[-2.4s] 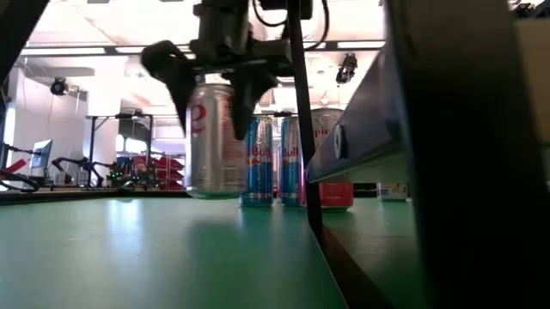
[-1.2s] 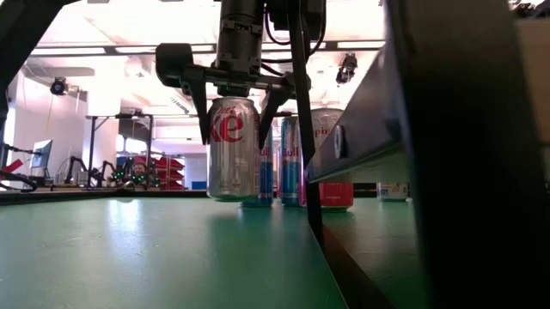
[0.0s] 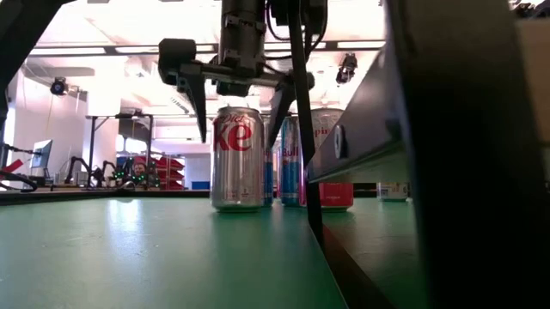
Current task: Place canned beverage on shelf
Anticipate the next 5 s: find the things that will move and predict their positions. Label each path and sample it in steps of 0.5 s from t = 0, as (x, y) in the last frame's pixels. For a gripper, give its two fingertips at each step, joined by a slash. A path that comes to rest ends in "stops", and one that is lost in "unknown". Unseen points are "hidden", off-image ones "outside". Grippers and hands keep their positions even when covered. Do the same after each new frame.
robot's left gripper: (207, 143)/(269, 146) (208, 95)/(268, 91) (246, 89)/(282, 80) (262, 111)/(293, 104) (280, 132)/(310, 128) (280, 145)/(311, 145) (280, 154)/(303, 155) (280, 155)/(301, 155) (281, 150)/(311, 149) (283, 153)/(317, 150) (287, 157)/(311, 155)

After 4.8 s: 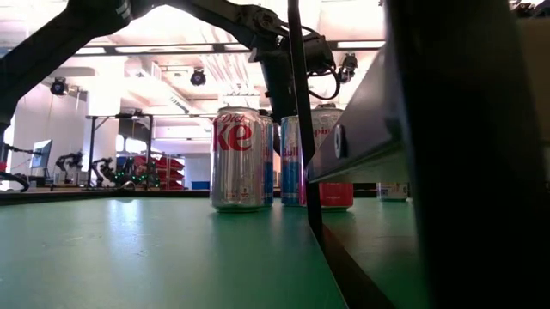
silver and red can: (292, 169) (286, 167) (272, 160) (260, 162) hidden hidden hidden hidden hidden hidden hidden
robot's left gripper: (285, 157)/(312, 155) (276, 156)/(302, 155) (261, 149)/(289, 148) (246, 149)/(273, 148) (238, 154)/(266, 153) (235, 155)/(266, 156) (234, 153)/(274, 154) (256, 130)/(297, 128) (237, 109)/(275, 111) (180, 87)/(216, 87) (155, 116)/(183, 105)

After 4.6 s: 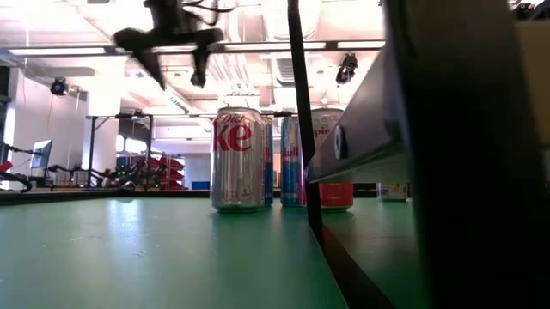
robot's left gripper: (166, 92)/(201, 90) (157, 121)/(183, 109) (171, 128)/(193, 114) (171, 132)/(193, 120) (148, 132)/(167, 119) (137, 129)/(155, 117) (136, 109)/(151, 102) (133, 98)/(148, 87) stops
robot's right gripper: (441, 83)/(440, 84) (441, 83)/(440, 84) (441, 83)/(440, 84) (441, 83)/(440, 84) (441, 83)/(440, 84) (441, 83)/(440, 84) (441, 83)/(440, 84) (441, 83)/(440, 84) (441, 83)/(440, 84) (444, 70)/(443, 70) (427, 67)/(427, 69)

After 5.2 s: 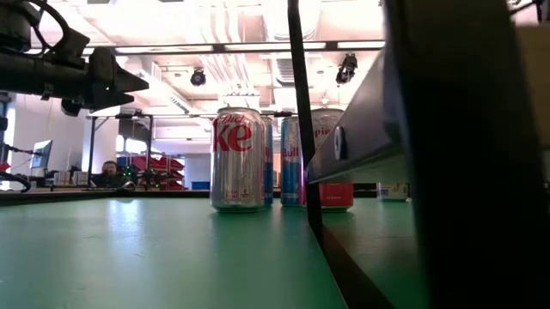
robot's right gripper: (422, 80)/(423, 82) (402, 91)/(403, 93) (399, 102)/(401, 103) (393, 86)/(396, 88) (414, 92)/(417, 93) (420, 81)/(427, 82) (427, 76)/(434, 75) (430, 79)/(439, 79) (429, 78)/(470, 74) (447, 74)/(495, 64) (464, 87)/(528, 76)

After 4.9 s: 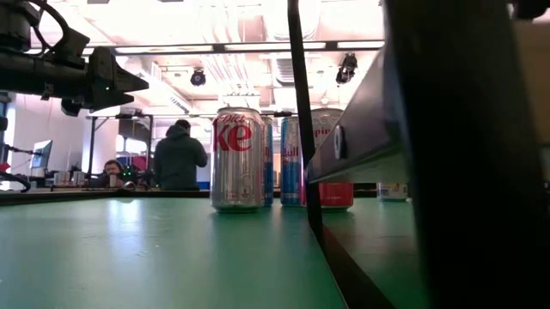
robot's right gripper: (460, 82)/(517, 73) (473, 93)/(538, 86) (468, 115)/(534, 109) (466, 121)/outside (459, 137)/(543, 133) (446, 140)/(507, 142) (434, 120)/(489, 124) (422, 88)/(463, 106) (459, 41)/(469, 77) outside/(501, 26) outside

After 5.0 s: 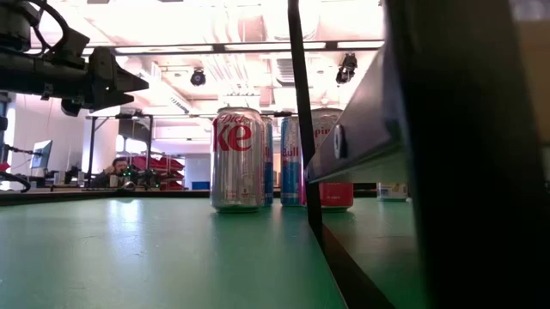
robot's right gripper: outside outside outside outside outside outside outside (514, 21)/outside outside outside/(516, 43) outside/(496, 61)

